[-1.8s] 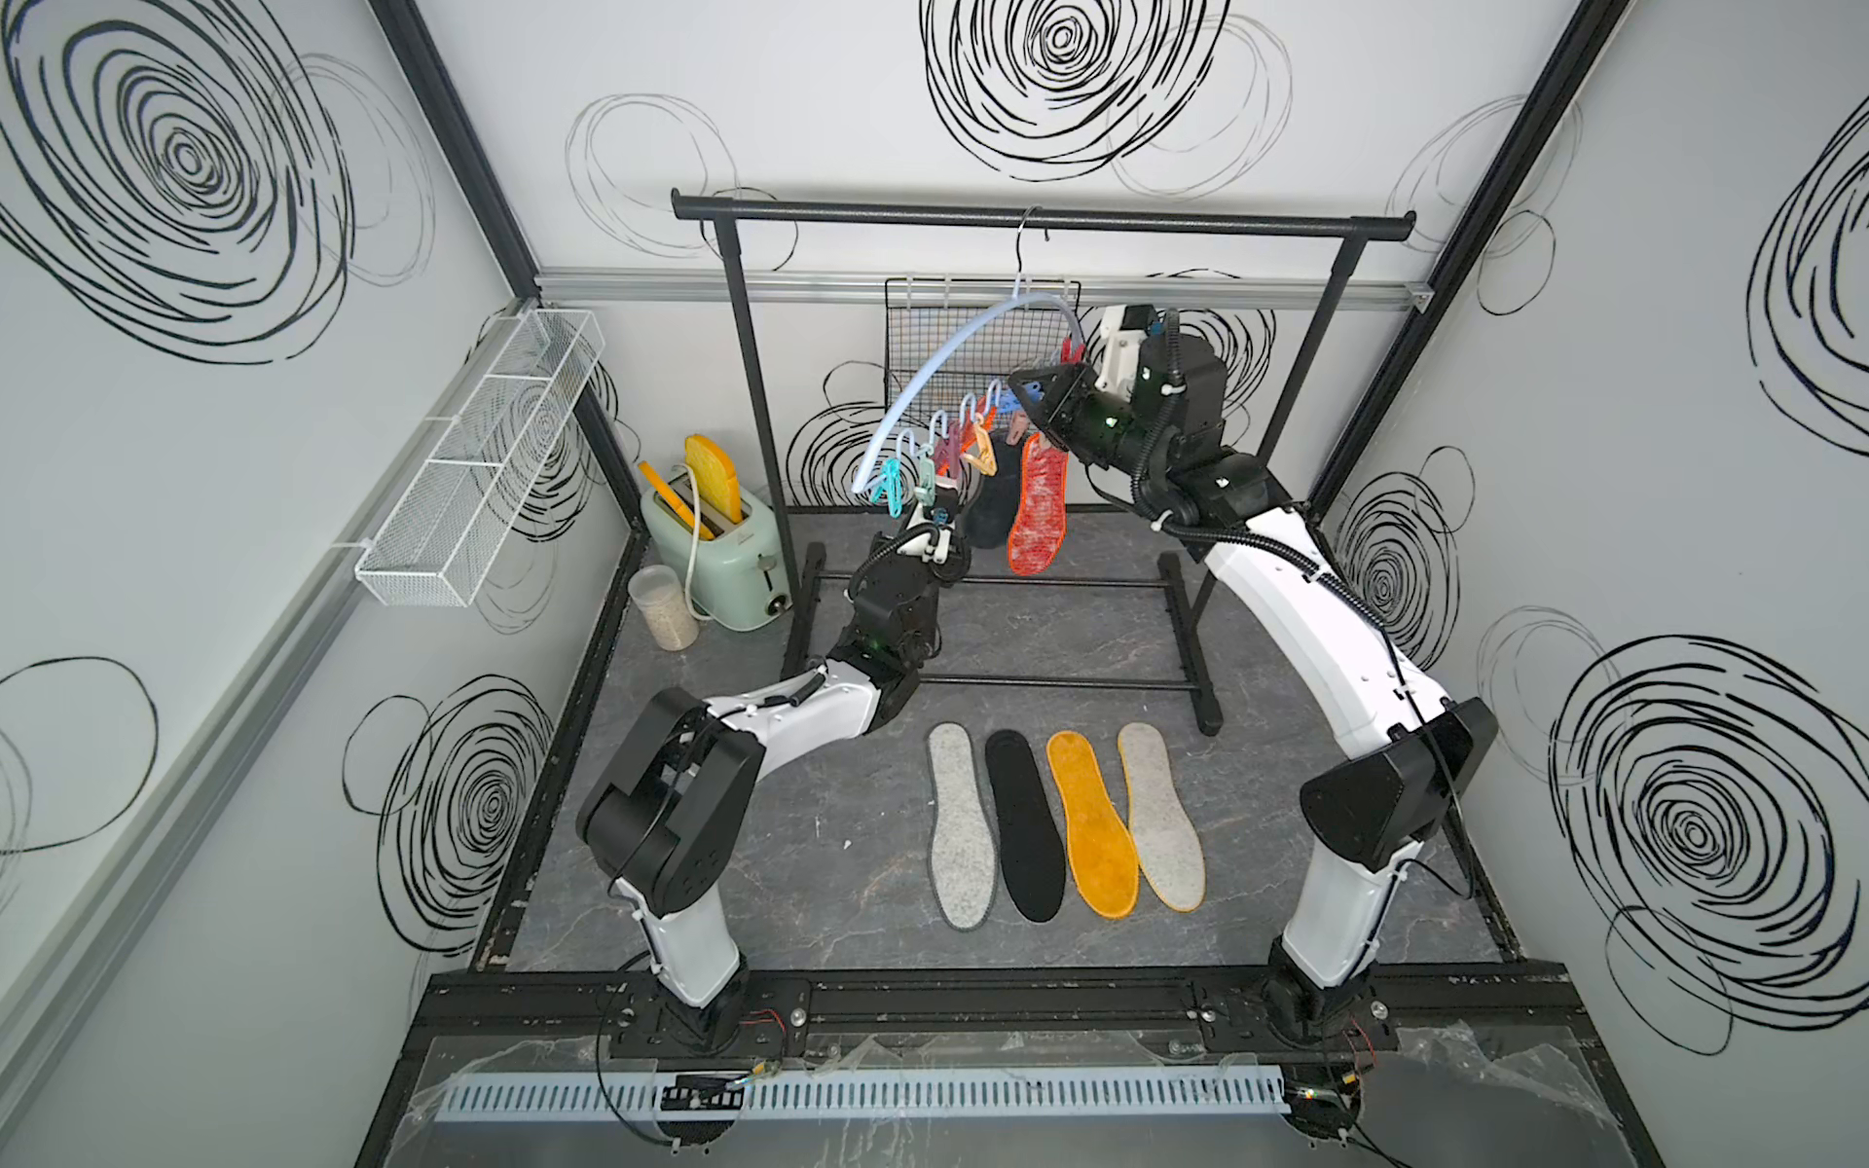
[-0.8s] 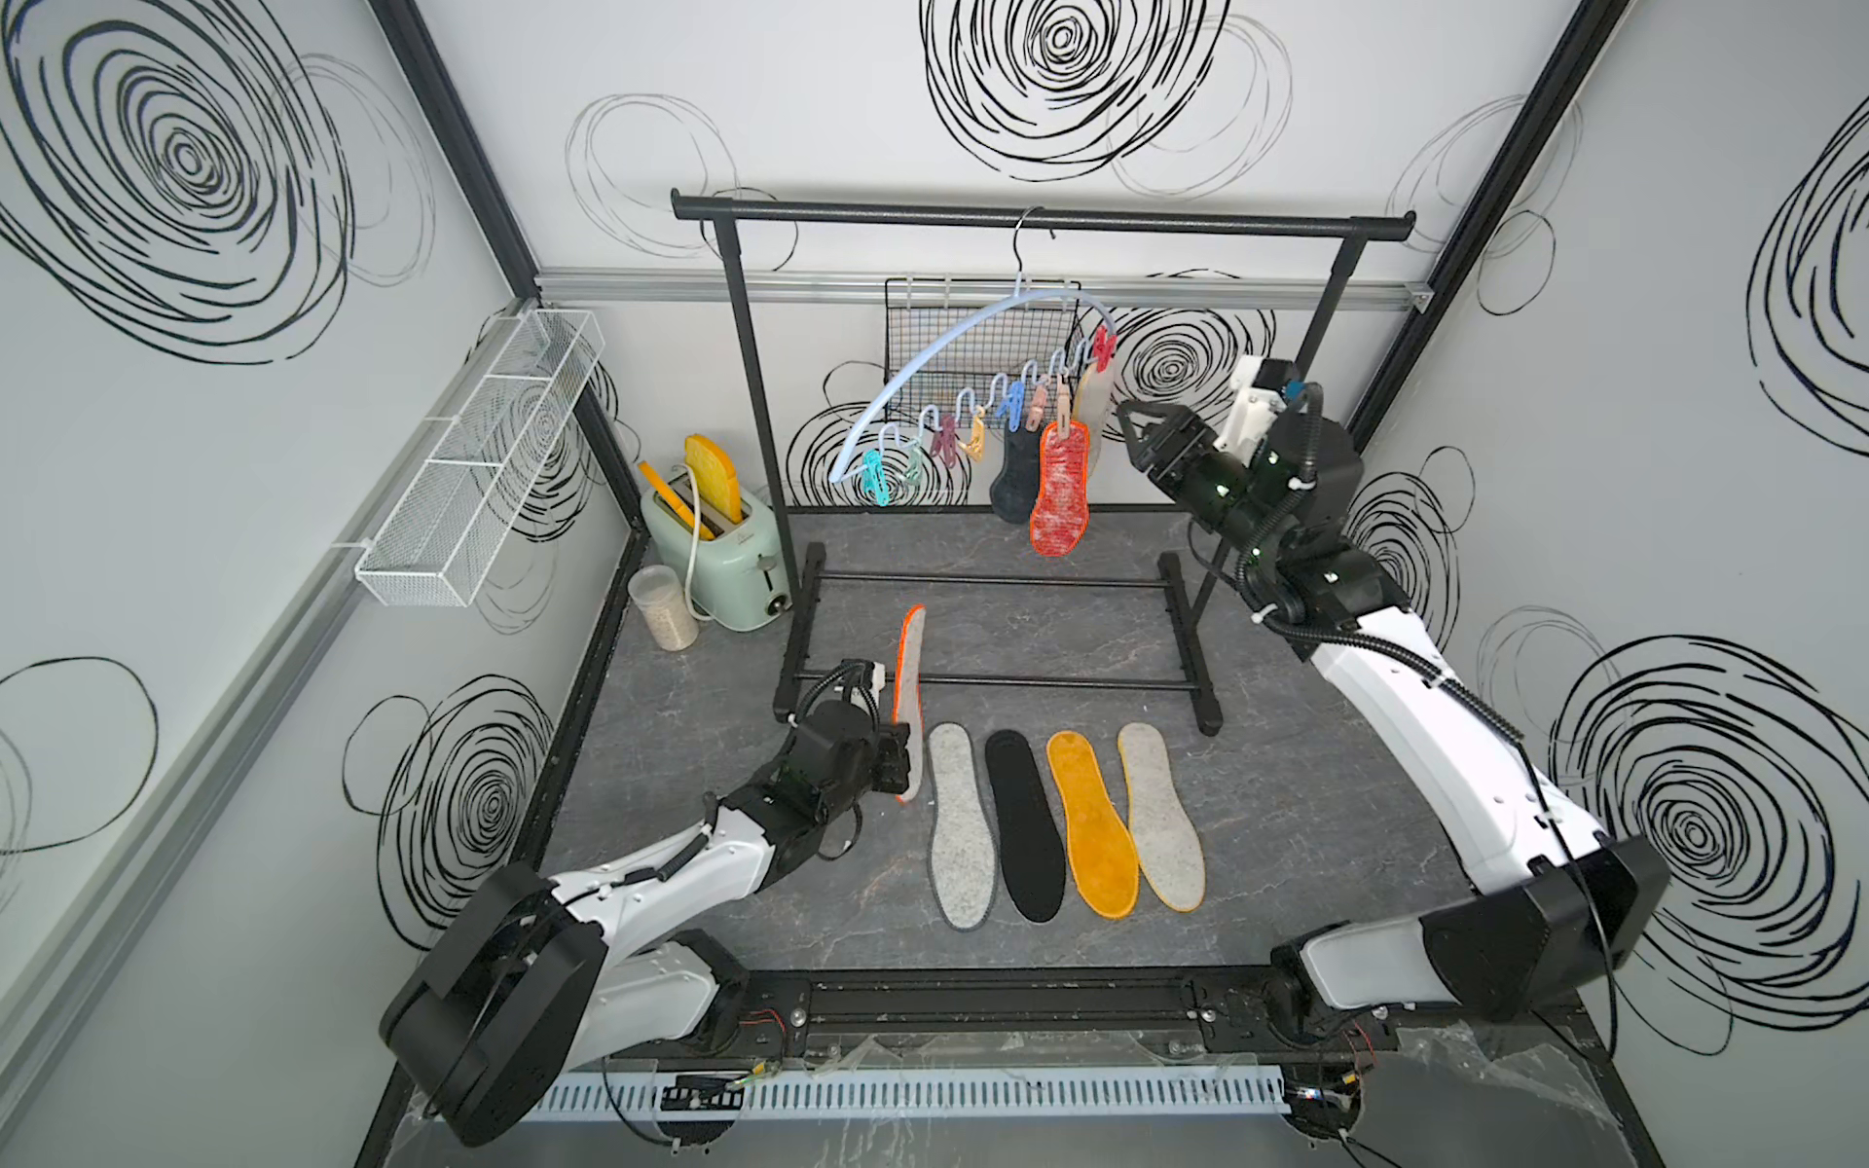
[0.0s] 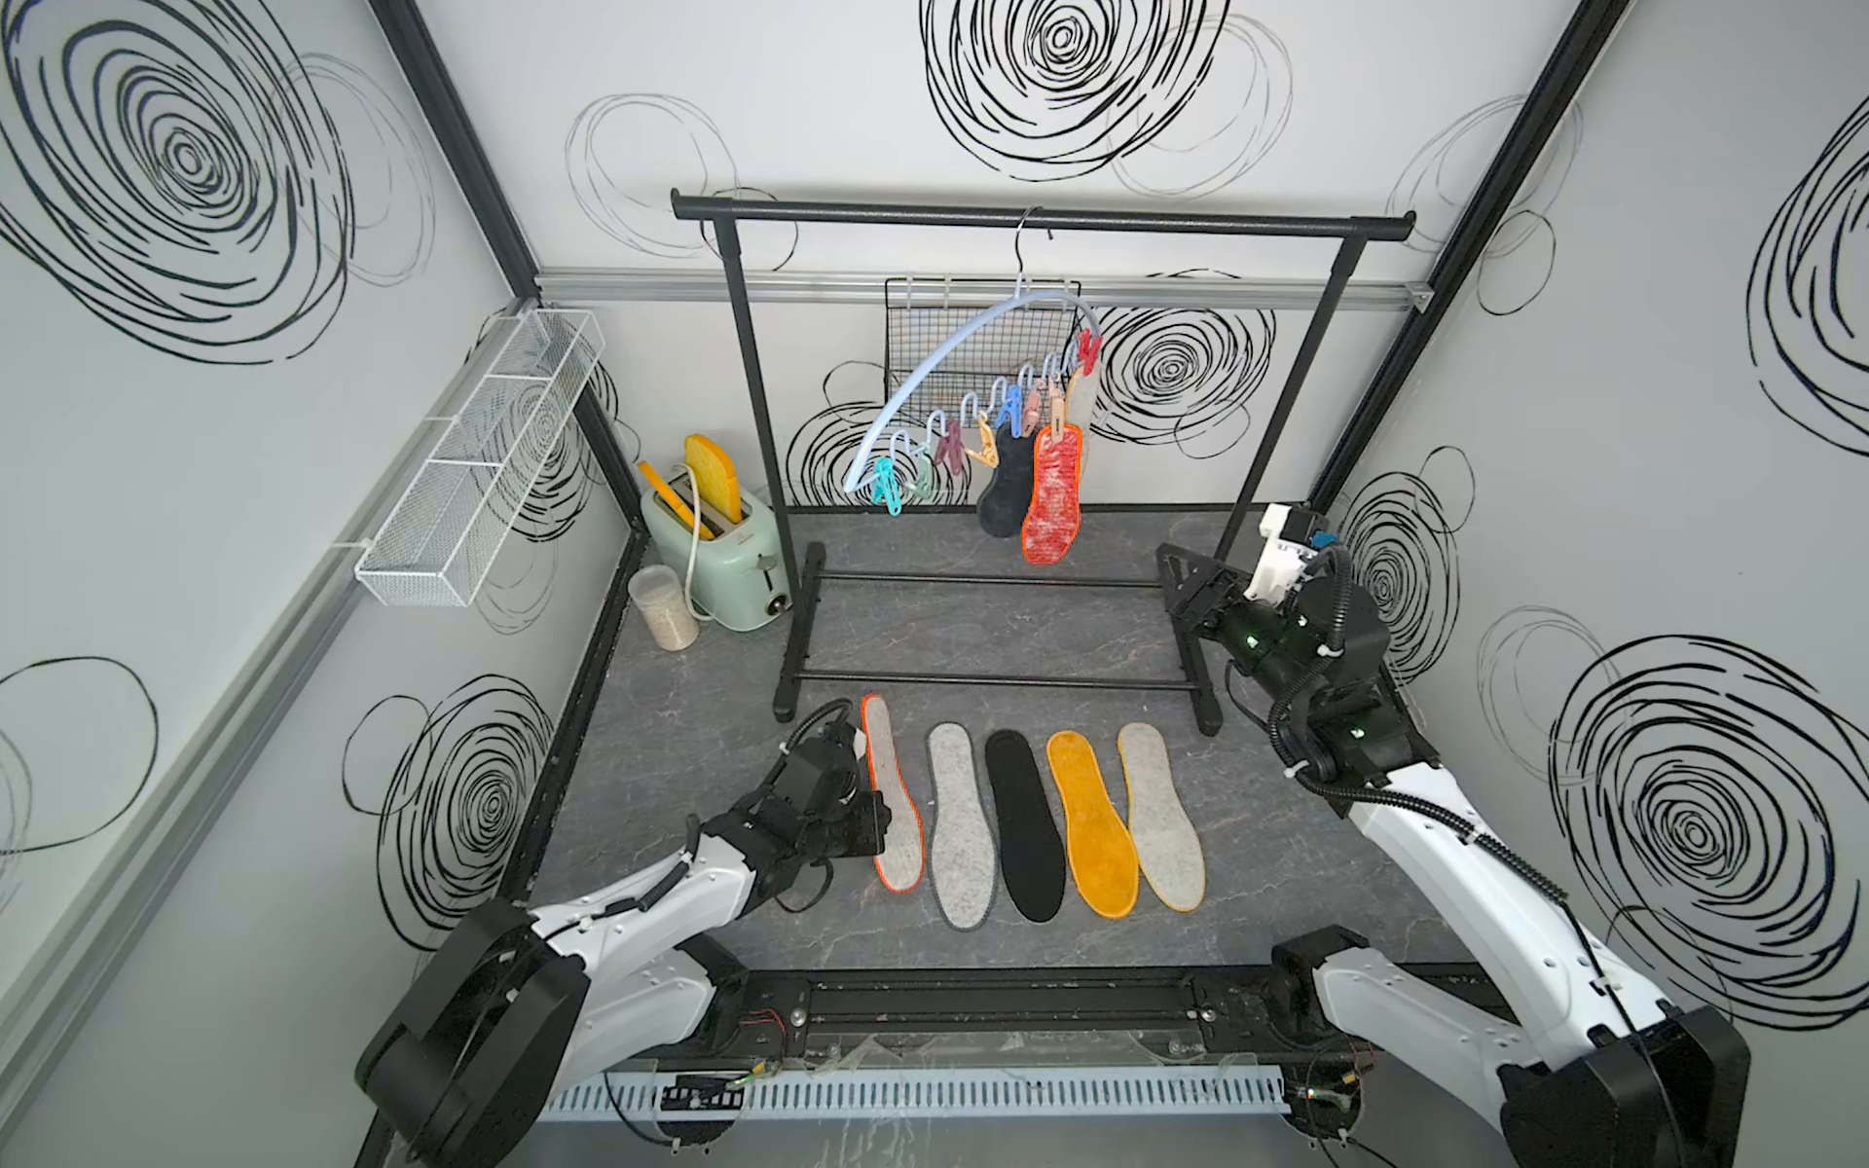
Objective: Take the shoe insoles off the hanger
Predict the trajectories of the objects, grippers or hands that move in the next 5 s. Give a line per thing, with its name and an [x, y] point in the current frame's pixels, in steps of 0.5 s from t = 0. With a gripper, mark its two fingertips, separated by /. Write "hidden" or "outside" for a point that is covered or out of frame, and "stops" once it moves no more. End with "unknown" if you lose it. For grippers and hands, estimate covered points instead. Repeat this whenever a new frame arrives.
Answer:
light blue clip hanger: [970, 391] [971, 390] [972, 388] [976, 390] [976, 391] [972, 388] [972, 388] [973, 389] [964, 393] [938, 397] [914, 395]
dark blue-grey insole: [1008, 479] [1013, 481] [1014, 479] [1013, 483] [1011, 485] [1009, 479] [1013, 481] [1014, 483] [985, 493] [940, 496] [937, 514]
red patterned insole: [1051, 493] [1056, 497] [1058, 497] [1059, 495] [1057, 493] [1055, 491] [1056, 491] [1055, 490] [1028, 493] [1001, 484] [984, 462]
robot's left gripper: [883, 817]/[889, 817] [848, 821]/[892, 817] [829, 728]/[882, 728] [968, 574]/[1014, 592] [1009, 525]/[1047, 547] [949, 483]/[987, 504] [986, 469]/[1015, 501] [1011, 490]/[1016, 499] [975, 502]/[977, 505] [920, 501]/[922, 503] [920, 523]/[922, 524]
robot's right gripper: [1160, 549]/[1189, 561] [1160, 559]/[1189, 571] [1150, 564]/[1198, 573] [1160, 564]/[1208, 572] [1157, 571]/[1203, 578] [1145, 575]/[1189, 582] [1141, 580]/[1184, 587] [1139, 581]/[1183, 588] stops

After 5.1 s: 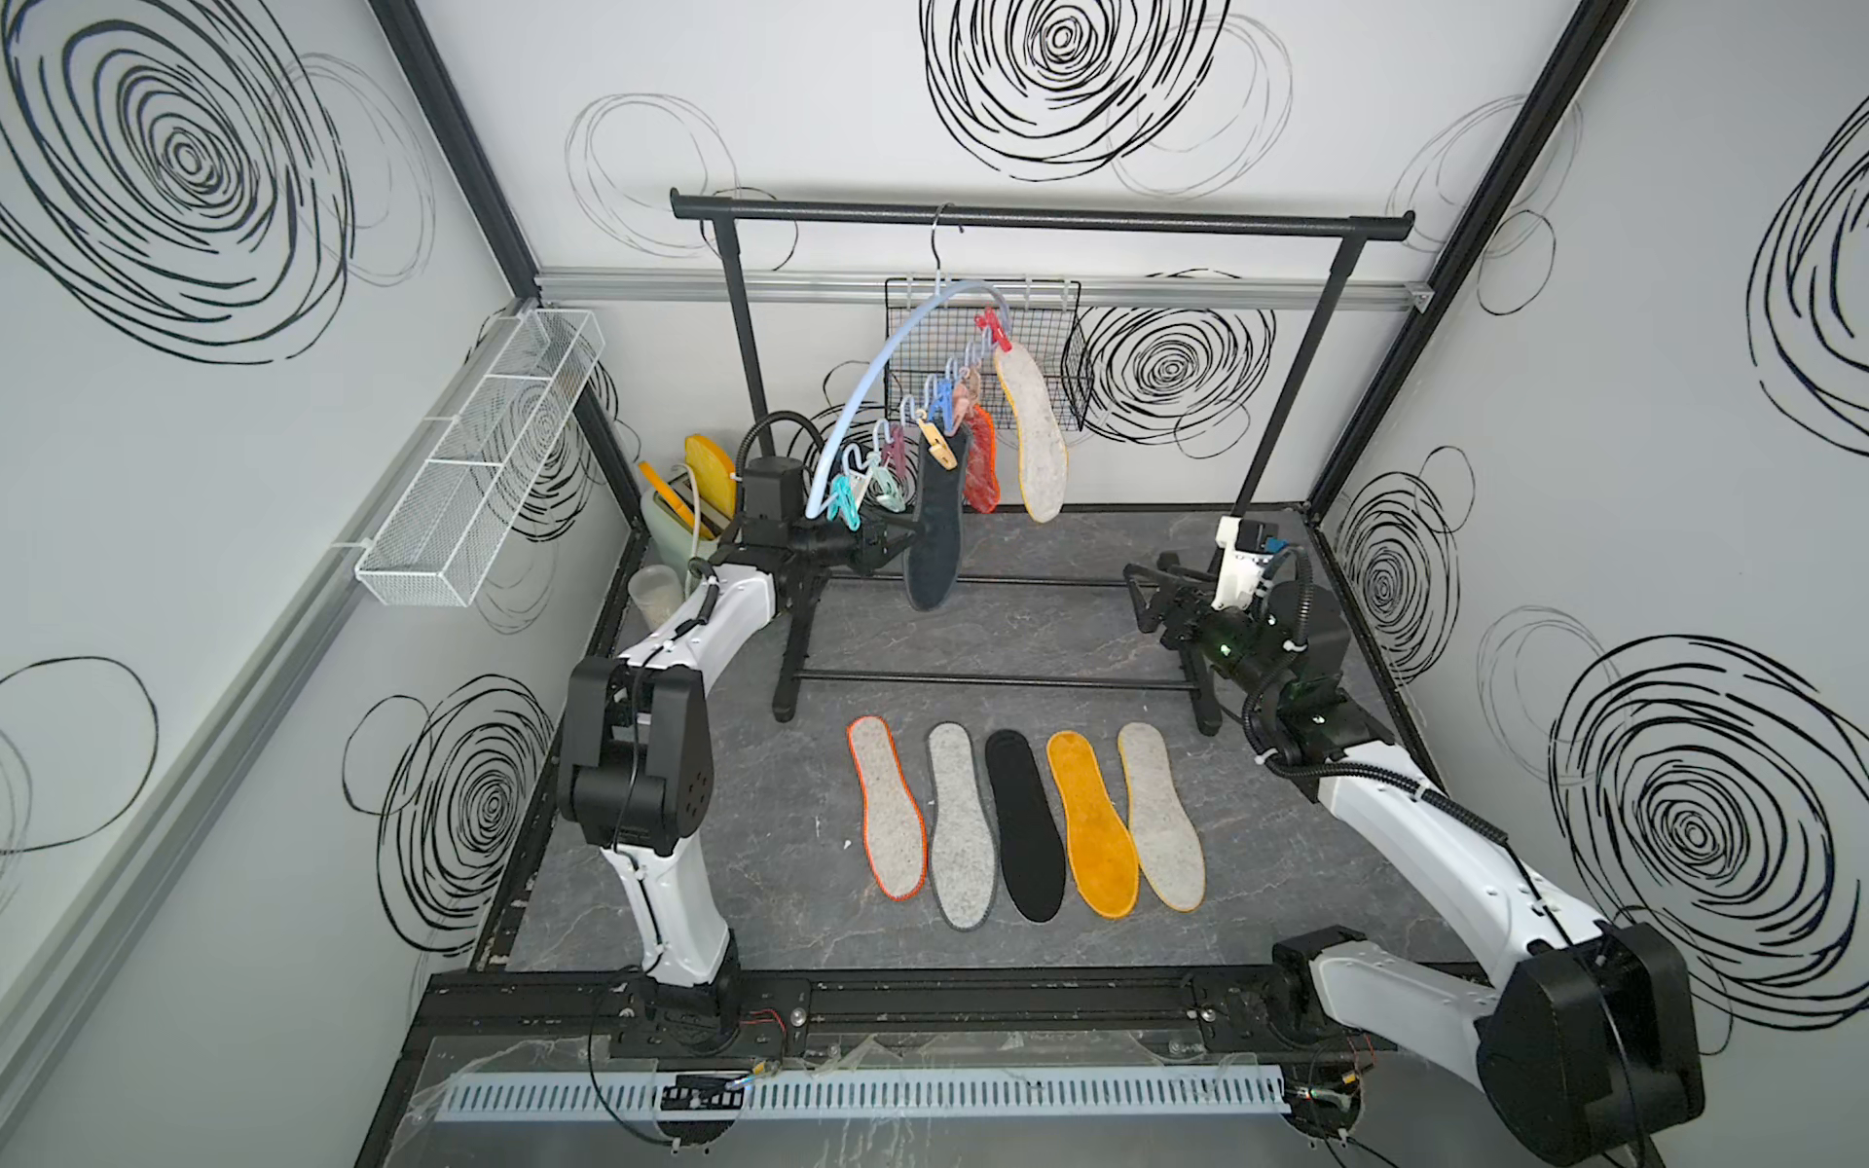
light blue clip hanger: [911, 394] [950, 394] [953, 394] [958, 397] [946, 394] stops
dark blue-grey insole: [937, 517] [985, 531] [988, 530] [990, 529] [987, 529] [984, 531] [984, 531] [957, 564] [888, 640] [829, 720] [823, 775]
red patterned insole: [981, 458] [1028, 507] [1024, 500] [1031, 493] [1010, 493] [1034, 496] [1034, 501] [1023, 494] [1009, 483] [1032, 485] [1030, 482]
robot's left gripper: [925, 532]/[927, 533] [969, 542]/[971, 543] [977, 537]/[978, 538] [974, 540]/[975, 542] [970, 542]/[971, 543] [969, 545]/[970, 547] [968, 546]/[970, 547] [946, 584]/[949, 585] [890, 634]/[893, 634] [809, 738]/[812, 738] [811, 788]/[817, 788]
robot's right gripper: [1124, 571]/[1166, 572] [1062, 511]/[1098, 494] [1020, 483]/[1041, 438] [1016, 436]/[1027, 399] [1010, 433]/[1016, 400] [993, 430]/[995, 409] [993, 426]/[994, 412] [993, 422]/[995, 408] [989, 446]/[997, 407] [1027, 531]/[1049, 499] [1061, 574]/[1090, 543]

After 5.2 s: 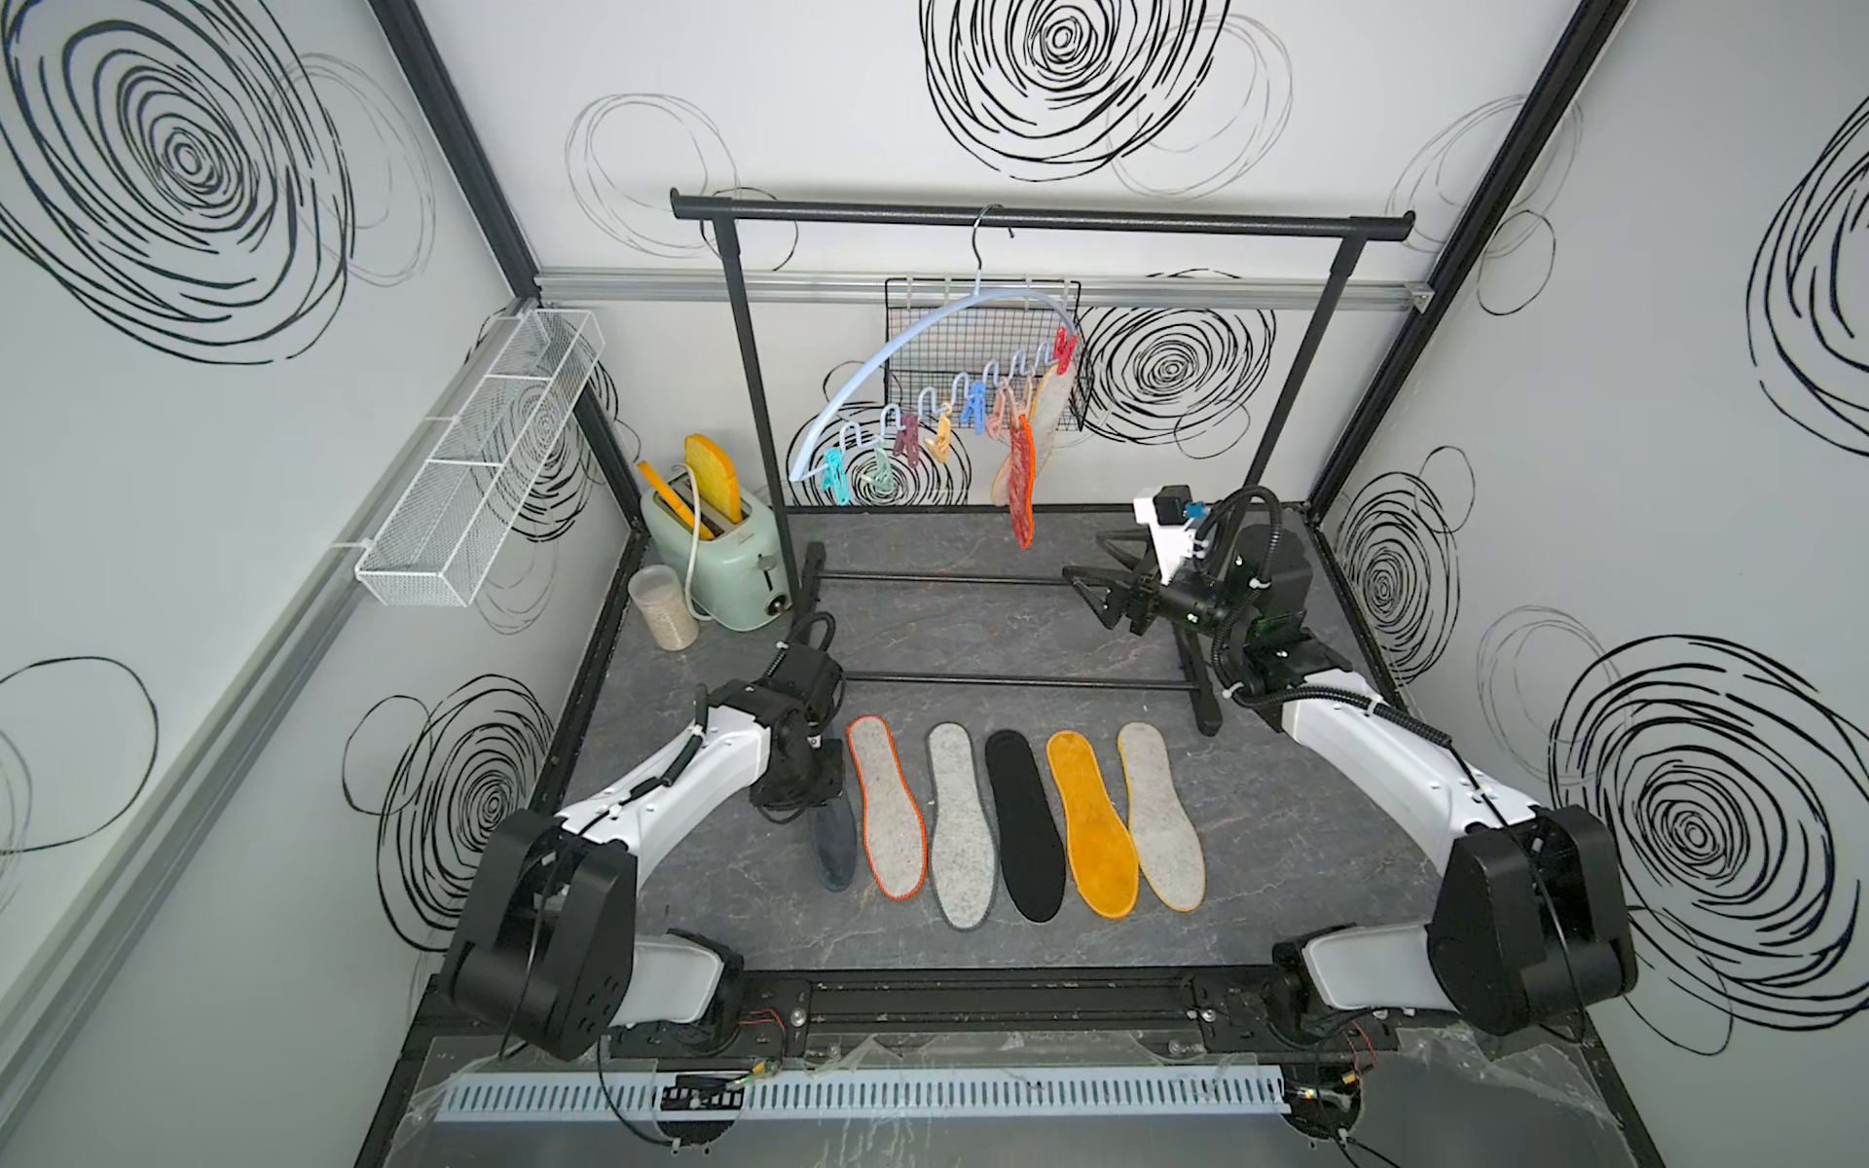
robot's left gripper: [808, 798]/[824, 797] [774, 728]/[819, 719] [967, 583]/[1017, 593] [1013, 514]/[1070, 519] [1015, 499]/[1063, 495] [1010, 500]/[1015, 500] [1018, 497]/[1022, 498] stops
robot's right gripper: [1063, 572]/[1094, 540] [1065, 570]/[1098, 539] [1109, 533]/[1150, 510] [1132, 517]/[1176, 503] [1131, 515]/[1172, 505] [1121, 502]/[1153, 495] [1061, 420]/[1093, 412] [1043, 400]/[1070, 396] [1025, 420]/[1052, 414] stops

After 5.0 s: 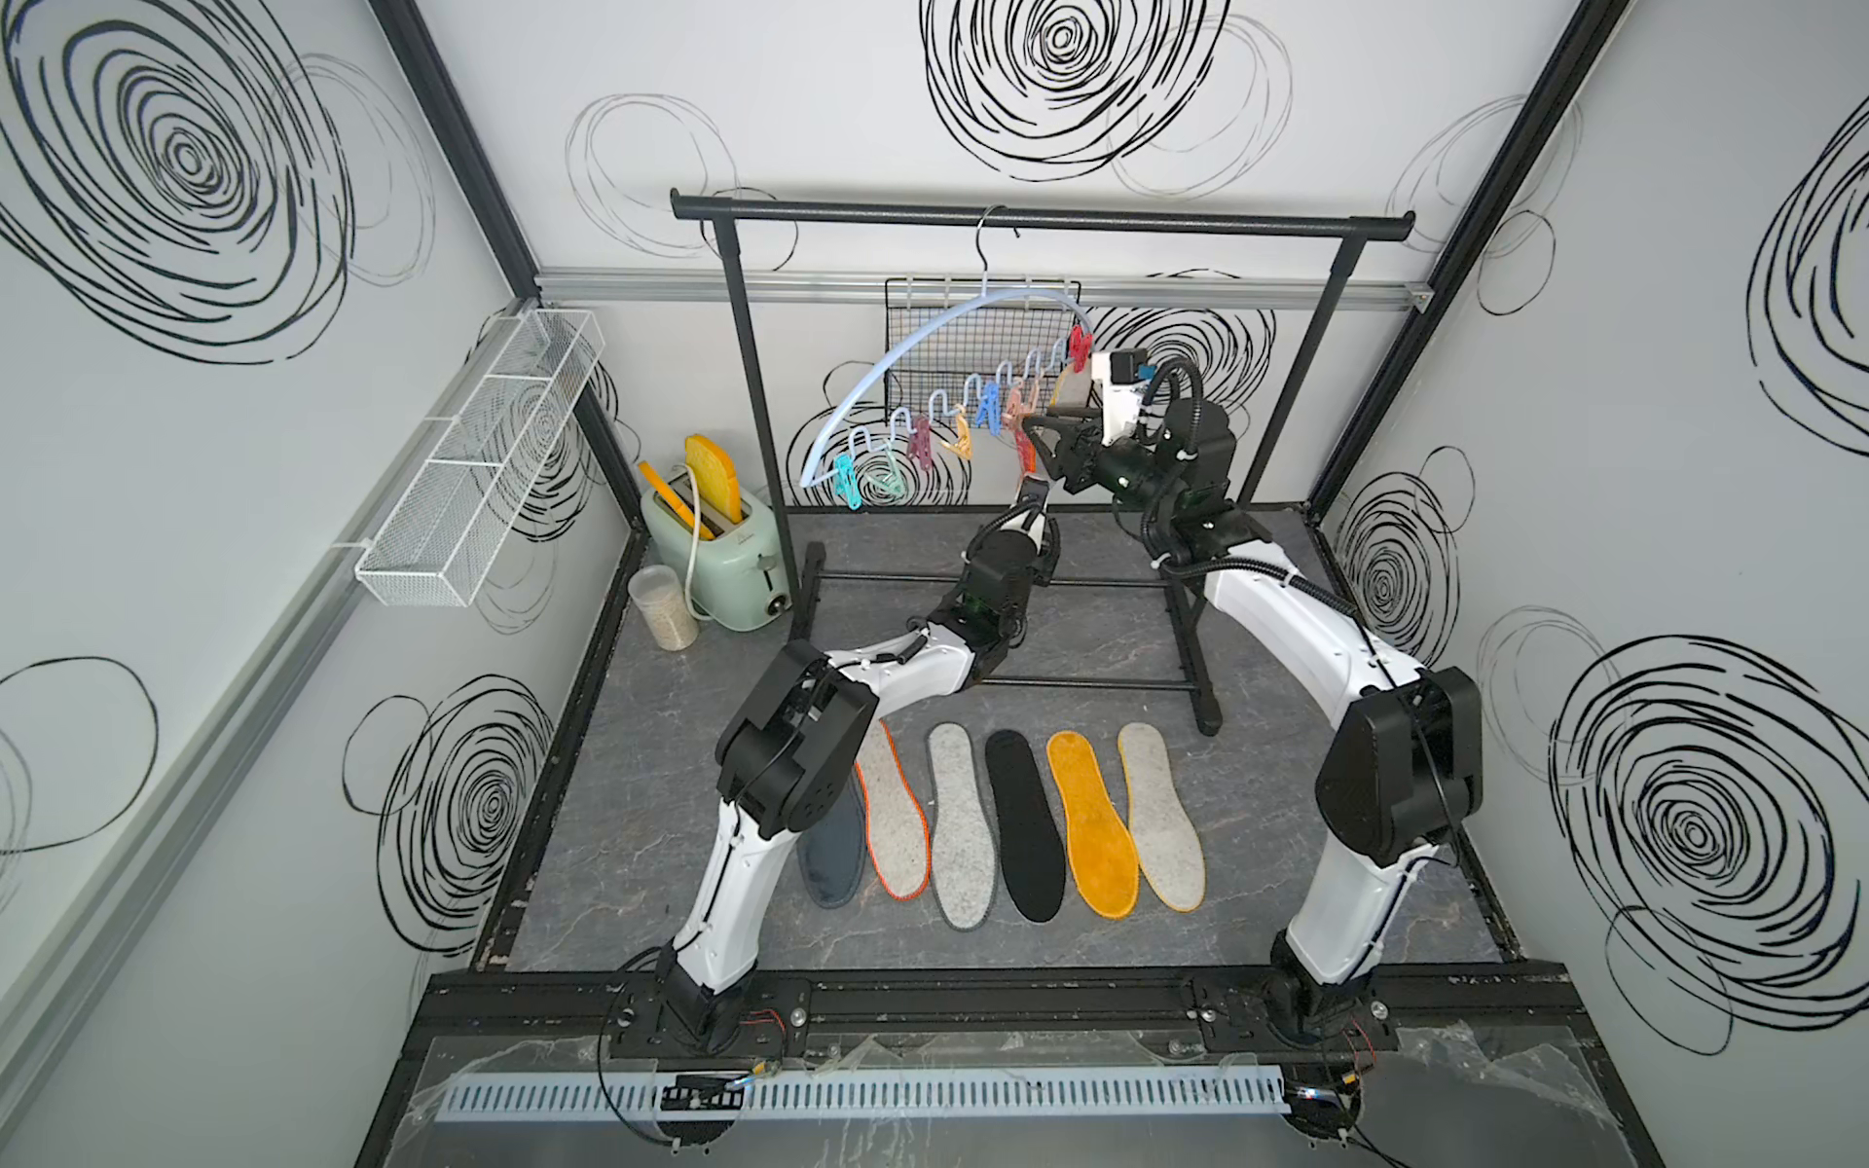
red patterned insole: [1034, 479] [1034, 483] [1033, 485] [1031, 485] [1014, 506] [978, 537] [900, 622] [777, 707] [737, 736] [729, 765] [727, 771]
robot's left gripper: [1026, 506]/[1031, 508] [1029, 508]/[1033, 509] [1032, 509]/[1036, 510] [1032, 508]/[1036, 509] [1015, 550]/[1020, 551] [976, 569]/[980, 571] [893, 656]/[898, 656] [776, 740]/[781, 740] [728, 783]/[745, 782] [728, 743]/[774, 737] [925, 629]/[974, 635]
robot's right gripper: [1025, 421]/[1048, 413] [1013, 414]/[1036, 406] [1001, 396]/[1023, 389] [1009, 390]/[1021, 386] [1009, 389]/[1021, 385] [1014, 414]/[1042, 408] [1076, 509]/[1103, 507] [1098, 561]/[1125, 558] [1113, 554]/[1141, 553] [1126, 551]/[1154, 552] [1158, 535]/[1186, 538]

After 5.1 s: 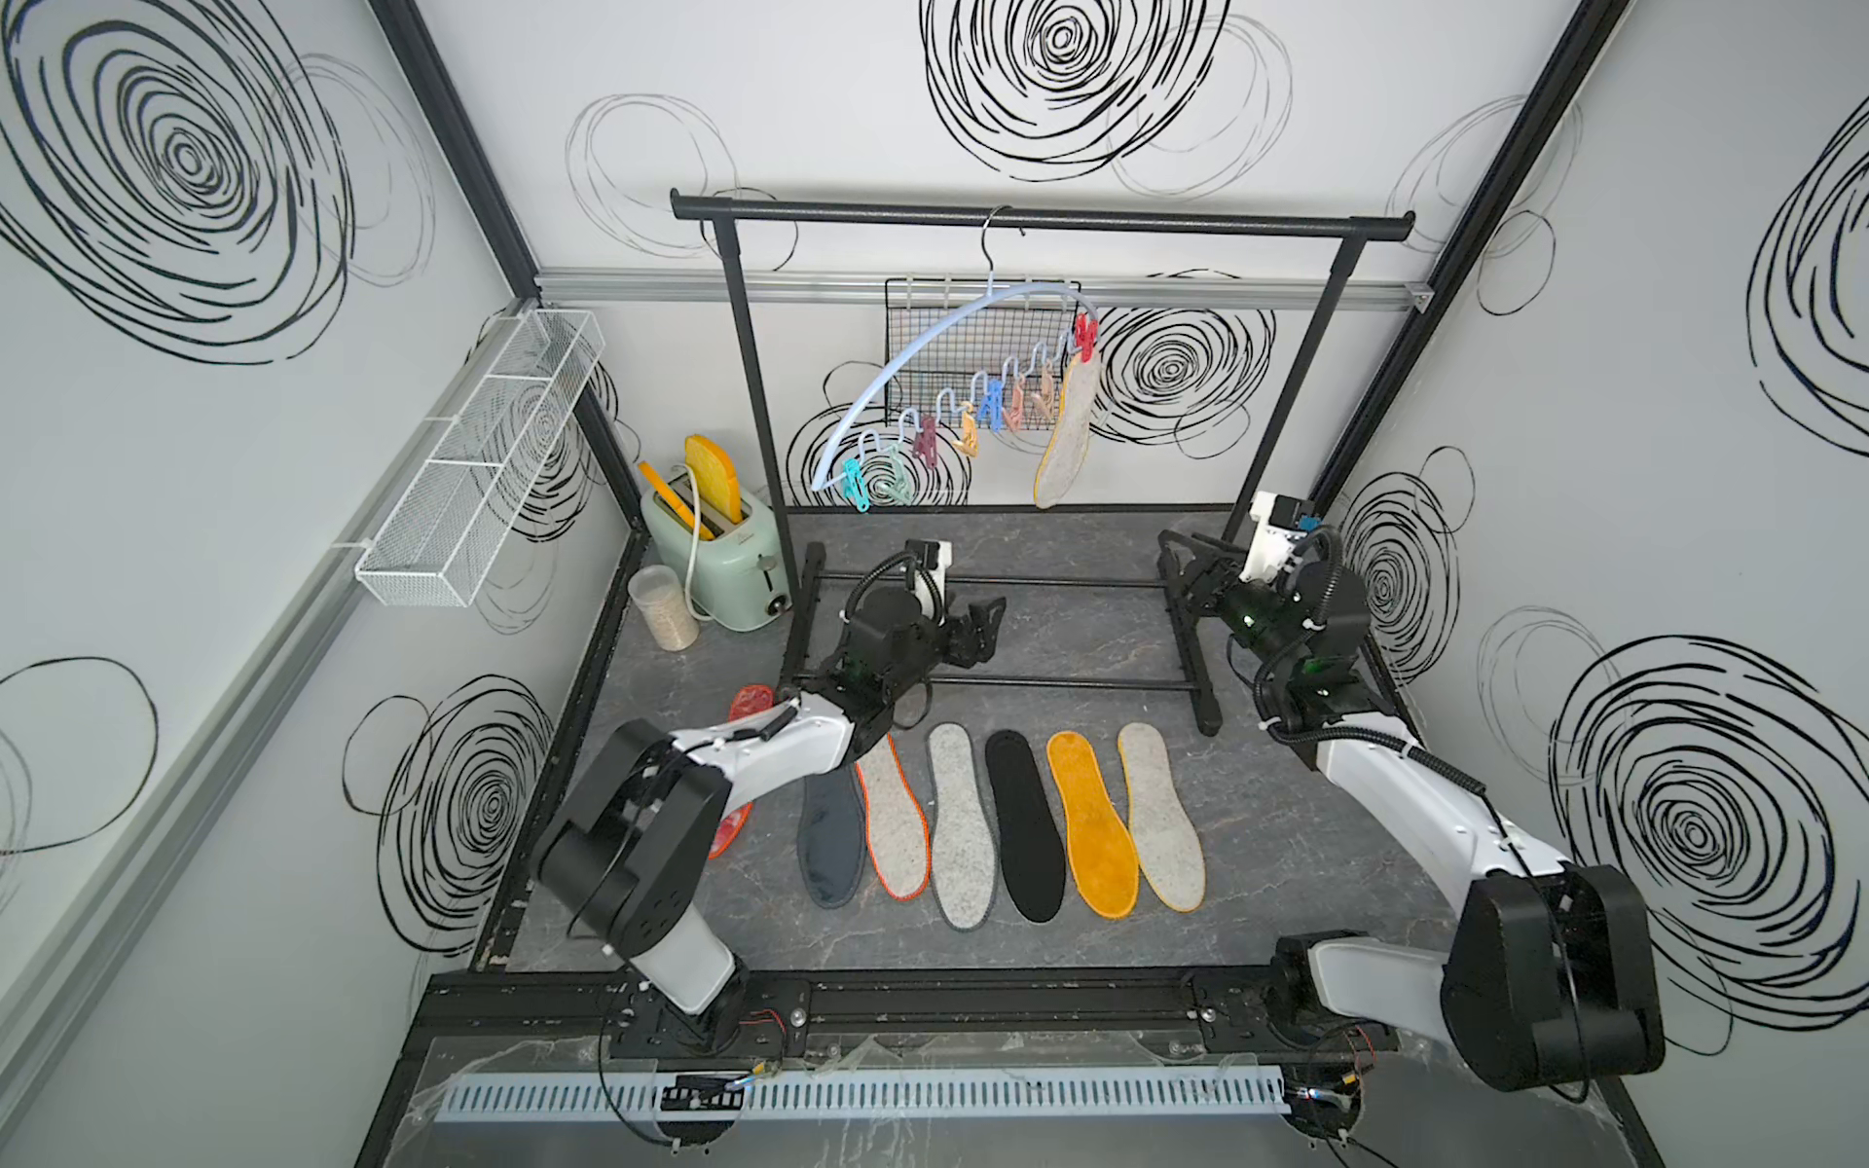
white insole with yellow rim: [1066, 432] [1066, 432] [1067, 432] [1069, 433] [1062, 423] [1050, 406] [1041, 398] [1024, 406] [1001, 415] stops
robot's left gripper: [955, 593]/[1004, 602] [1016, 503]/[1058, 520] [1039, 457]/[1072, 478] [1074, 470]/[1078, 473] [1068, 470]/[1070, 472] [1034, 439]/[1037, 441] [1013, 431]/[1016, 433] [993, 428]/[996, 430] [966, 420]/[970, 421] stops
robot's right gripper: [1162, 534]/[1191, 538] [1163, 537]/[1192, 541] [1156, 542]/[1183, 545] [1146, 529]/[1172, 532] [1135, 420]/[1160, 420] [1108, 341]/[1132, 348] [1106, 314]/[1123, 330] [1101, 315]/[1117, 334] [1087, 322]/[1105, 339] [1058, 337]/[1079, 352] [1054, 323]/[1074, 340]

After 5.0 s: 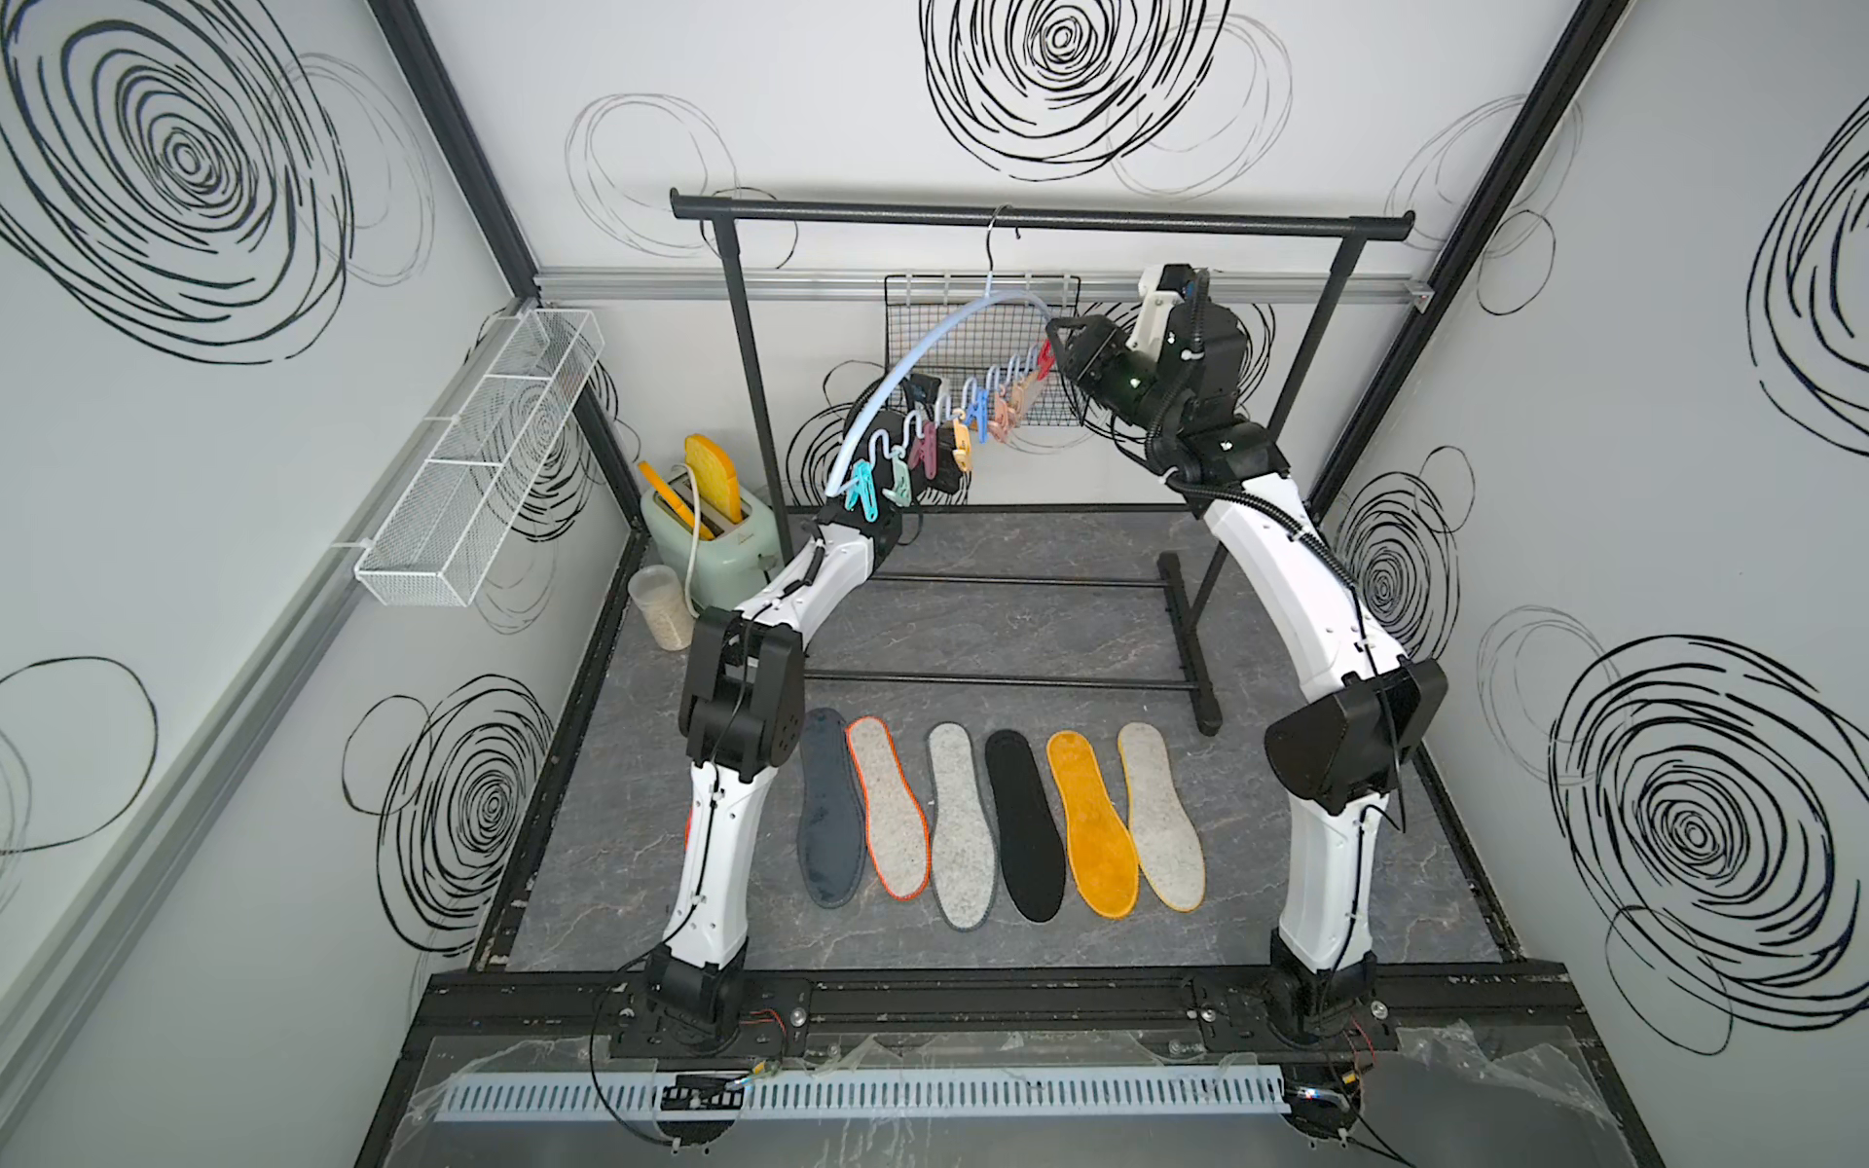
light blue clip hanger: [940, 394] [943, 394] [943, 394] [946, 395] [949, 397] [949, 400] [993, 403] stops
white insole with yellow rim: [999, 415] [977, 413] [975, 415] [974, 413] [972, 412] [937, 412] stops
robot's left gripper: [954, 425]/[958, 426] [938, 423]/[942, 424] [932, 422]/[935, 423] [932, 423]/[935, 423] [932, 423]/[935, 424] [891, 427]/[894, 427] stops
robot's right gripper: [1054, 323]/[1074, 340] [1046, 343]/[1064, 361] [1037, 338]/[1054, 355] [1028, 346]/[1043, 361] [1029, 343]/[1038, 353] [1040, 339]/[1058, 356] [1064, 326]/[1081, 346] [1006, 340]/[1025, 361] [996, 334]/[1015, 354] stops

